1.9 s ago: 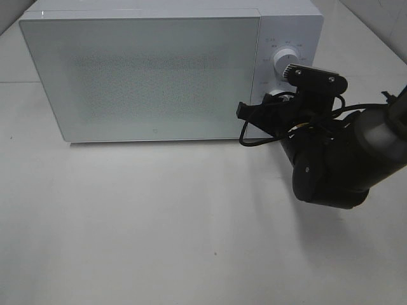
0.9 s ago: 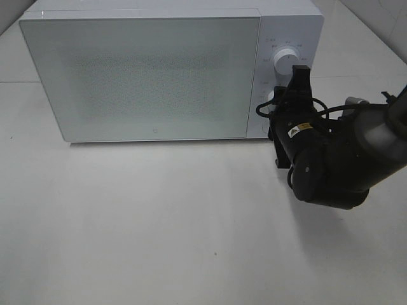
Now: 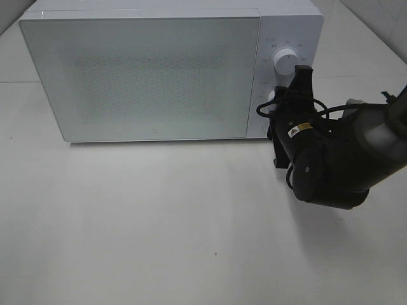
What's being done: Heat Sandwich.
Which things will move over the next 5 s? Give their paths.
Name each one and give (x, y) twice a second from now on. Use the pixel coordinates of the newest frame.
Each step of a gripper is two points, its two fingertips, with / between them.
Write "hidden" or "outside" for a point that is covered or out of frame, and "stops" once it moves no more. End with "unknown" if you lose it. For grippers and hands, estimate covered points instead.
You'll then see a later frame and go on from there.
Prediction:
black robot gripper: (280, 92)/(277, 110) (272, 85)/(265, 128) (269, 78)/(262, 144) (261, 88)/(257, 143) (240, 107)/(236, 132) (259, 122)/(251, 141) (294, 131)/(285, 150) (332, 151)/(321, 167) (382, 187)/(386, 200) outside outside

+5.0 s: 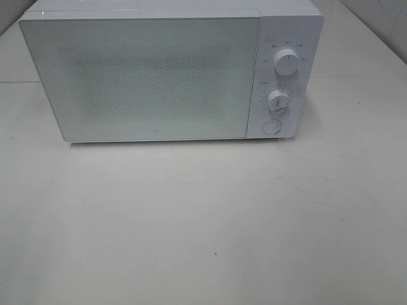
black robot gripper: outside outside outside outside outside outside (366, 66)/(364, 78) (352, 86)/(349, 106) (335, 111)/(330, 140) (313, 137)/(304, 169) (286, 145)/(276, 176)

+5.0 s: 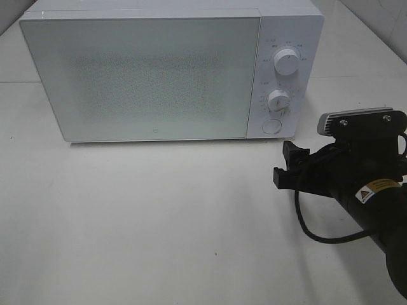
white microwave door: (146, 78) (146, 78) (146, 78) (146, 78) (146, 78) (146, 78) (146, 78) (146, 78) (146, 83) (144, 94) (119, 120)
black robot gripper: (286, 145)/(276, 176) (289, 142)/(279, 170) (296, 132)/(294, 153) (304, 128)/(307, 168) (302, 152)/(308, 172) (285, 148)/(288, 159) (276, 139)/(279, 147) (271, 129)/(273, 136) (268, 125)/(270, 131) stops

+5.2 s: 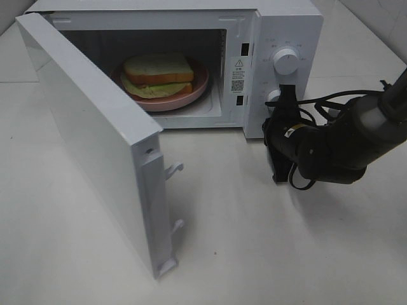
white microwave door: (103, 133) (77, 151) stops
black robot gripper: (266, 124)/(268, 130) (270, 121)/(271, 127) (267, 131)/(268, 137) (268, 140)/(269, 145) (272, 142)/(273, 146) (280, 140)/(279, 145) (287, 138)/(286, 143) (269, 139)/(267, 144) (241, 135)/(239, 140) (206, 123)/(204, 132) (186, 112)/(185, 128)

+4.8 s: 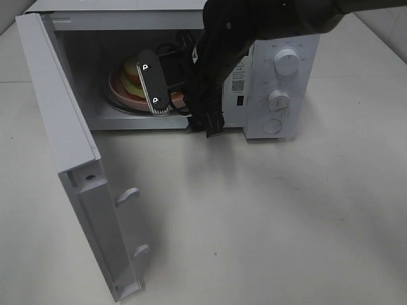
pink plate: (159, 85) (159, 85) (160, 85) (165, 79) (163, 87) (159, 95) (160, 96) (170, 93) (198, 103) (242, 113) (304, 113)
sandwich: (158, 76) (158, 76) (159, 76) (164, 72) (164, 80) (160, 88) (162, 91) (172, 85) (200, 94) (243, 104) (307, 103)
black robot gripper: (191, 116)/(190, 129) (178, 105)/(177, 126) (178, 104)/(178, 111) (181, 102)/(181, 108) (186, 107)/(185, 113) (191, 113)/(190, 119) (198, 114)/(197, 120) (216, 111)/(215, 118) (248, 122)/(246, 130) (295, 134)/(294, 141) (356, 135)/(355, 143)

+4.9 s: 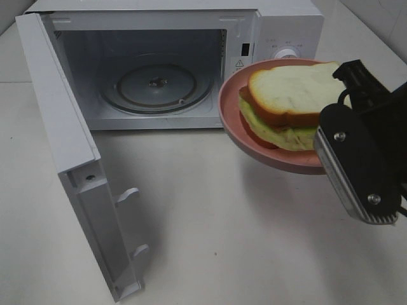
pink plate: (292, 116) (352, 102) (386, 120) (406, 130) hidden hidden hidden hidden (406, 189) stops
sandwich: (294, 106) (355, 91) (388, 110) (406, 121) hidden hidden hidden hidden hidden hidden (406, 175)
black robot gripper: (347, 137)/(346, 144) (392, 130)/(391, 137) (402, 148)/(401, 156) (406, 161)/(406, 169) (406, 165)/(406, 173) (406, 165)/(406, 173) (403, 175)/(403, 182) (399, 187)/(397, 195) (395, 195)/(393, 200) (391, 183)/(396, 172) (387, 171)/(398, 144)

